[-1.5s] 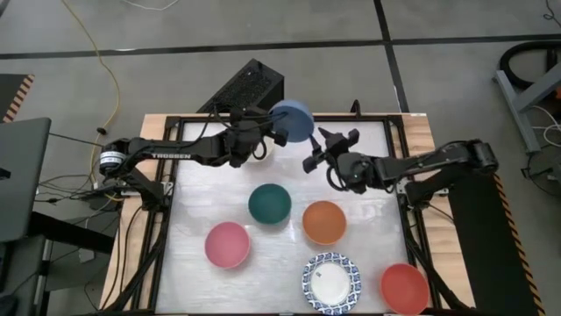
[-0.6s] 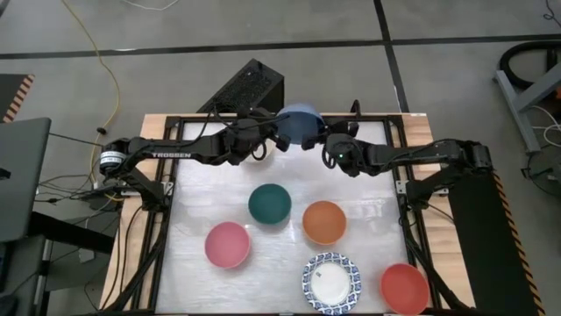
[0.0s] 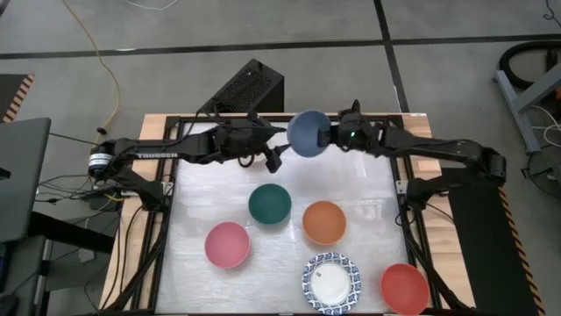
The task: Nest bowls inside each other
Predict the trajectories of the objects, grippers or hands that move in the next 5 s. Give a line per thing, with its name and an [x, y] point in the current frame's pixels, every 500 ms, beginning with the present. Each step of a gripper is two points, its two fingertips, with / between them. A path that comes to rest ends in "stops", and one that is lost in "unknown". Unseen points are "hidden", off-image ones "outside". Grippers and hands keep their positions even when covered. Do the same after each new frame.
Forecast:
blue bowl: [309, 133] [321, 199] [332, 264] [335, 271] [334, 276] [332, 279] [331, 281] stops
robot's left gripper: [282, 129]/[290, 143] [247, 121]/[252, 138] [226, 112]/[234, 127] [231, 117]/[239, 132] [230, 118]/[239, 133] [230, 118]/[239, 133] [230, 118]/[239, 133] [230, 118]/[239, 133] [230, 122]/[238, 137] stops
robot's right gripper: [320, 130]/[320, 130] [335, 202]/[335, 202] [342, 260]/[343, 259] [350, 263]/[350, 263] [348, 268]/[348, 267] [345, 268]/[345, 268] [341, 271]/[346, 268] [340, 269]/[345, 265] [339, 270]/[344, 265] [337, 273]/[342, 268] [336, 277]/[346, 268]

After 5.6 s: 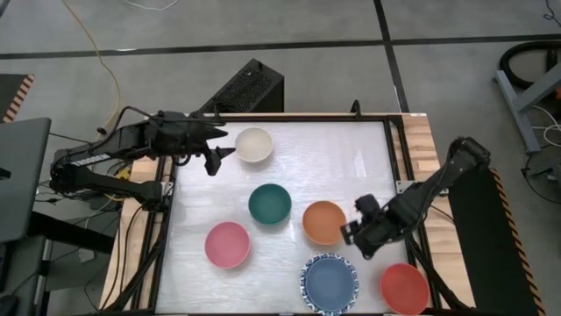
orange bowl: [324, 222] [324, 222] [324, 219] [323, 211] [322, 203] [325, 215] [330, 242] [335, 269] [335, 276] stops
robot's right gripper: [352, 231]/[365, 227] [344, 215]/[356, 210] [337, 214]/[349, 209] [340, 207]/[341, 207] [340, 196]/[340, 196] [329, 216]/[329, 216] [340, 258]/[340, 258] [349, 257]/[349, 257] [348, 260]/[349, 260] stops

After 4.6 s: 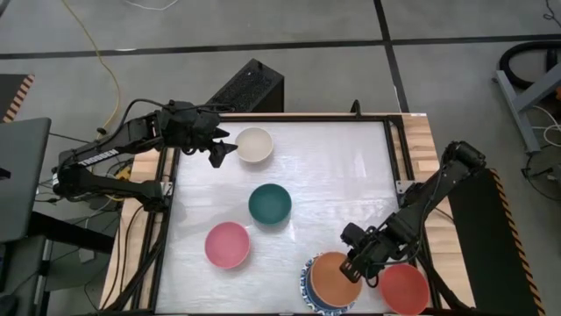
robot's left gripper: [230, 134]/[237, 146] [230, 134]/[237, 146] [234, 139]/[240, 150] [237, 141]/[244, 152] stops

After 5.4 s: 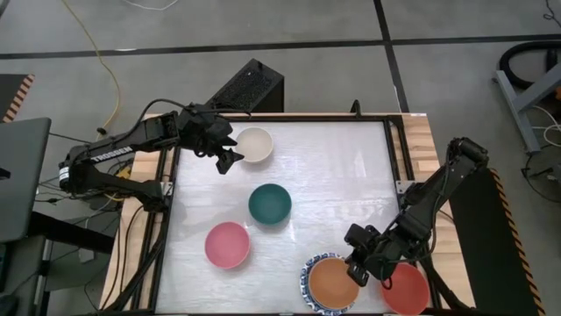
white bowl: [254, 145] [254, 145] [254, 145] [254, 145] [254, 145] [254, 145] [253, 135] [251, 119] [250, 104] [263, 101] [279, 105]
robot's left gripper: [238, 144]/[244, 156] [238, 143]/[244, 155] [238, 144]/[244, 155] [238, 143]/[244, 155] [246, 148]/[250, 162] [256, 149]/[256, 163] [254, 154]/[254, 161] [250, 143]/[250, 143] [255, 121]/[255, 121] [263, 116]/[263, 116] [275, 118]/[275, 118]
robot's right gripper: [346, 263]/[346, 263] [345, 269]/[345, 269] [340, 260]/[341, 260] [337, 253]/[338, 253] [335, 239]/[337, 235] [334, 239]/[338, 234] [336, 238]/[340, 232] [339, 204]/[345, 201] [317, 151]/[323, 147] [305, 94]/[311, 88] [295, 95]/[301, 89]

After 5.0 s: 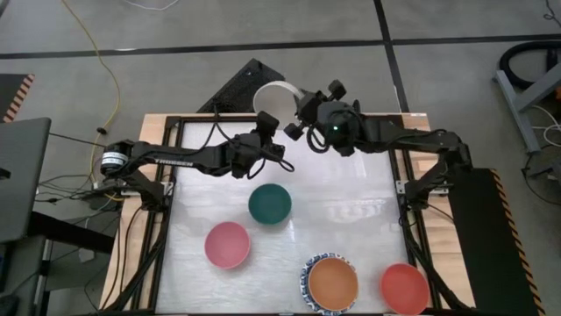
white bowl: [279, 105] [281, 106] [285, 112] [292, 129] [315, 194] [337, 258] [338, 272] [338, 282] stops
robot's left gripper: [275, 118]/[275, 118] [278, 119]/[278, 119] [285, 127]/[285, 128] [284, 134]/[284, 147] [245, 123]/[249, 144] [226, 137]/[225, 156] [233, 143]/[231, 161] [236, 143]/[235, 161] [240, 144]/[240, 161] [247, 154]/[250, 169] [260, 171]/[261, 185]
robot's right gripper: [295, 95]/[301, 89] [299, 97]/[306, 91] [304, 101]/[304, 100] [310, 114]/[310, 114] [322, 170]/[322, 169] [343, 234]/[343, 234] [344, 257]/[345, 257] [343, 262]/[343, 262] [343, 266]/[346, 260] [341, 261]/[346, 250] [346, 261]/[351, 251]

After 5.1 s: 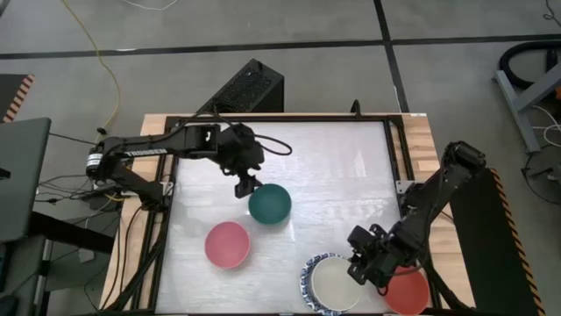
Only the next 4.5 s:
dark green bowl: [270, 204] [270, 204] [270, 204] [267, 200] [268, 198] [269, 196] [278, 151] [279, 125] [283, 121] [290, 120]
robot's left gripper: [261, 170]/[262, 184] [262, 166]/[265, 180] [255, 175]/[259, 186] [251, 183]/[255, 192] [257, 191]/[257, 191] [265, 179]/[265, 179] [262, 125]/[262, 125] [257, 109]/[257, 109] [263, 106]/[263, 106] [272, 112]/[274, 114]
robot's right gripper: [348, 262]/[354, 253] [345, 258]/[350, 249] [343, 256]/[349, 247] [341, 252]/[346, 244] [335, 244]/[341, 236] [321, 221]/[327, 213] [312, 155]/[321, 150] [299, 133]/[313, 124] [300, 123]/[313, 116] [308, 119]/[309, 119]

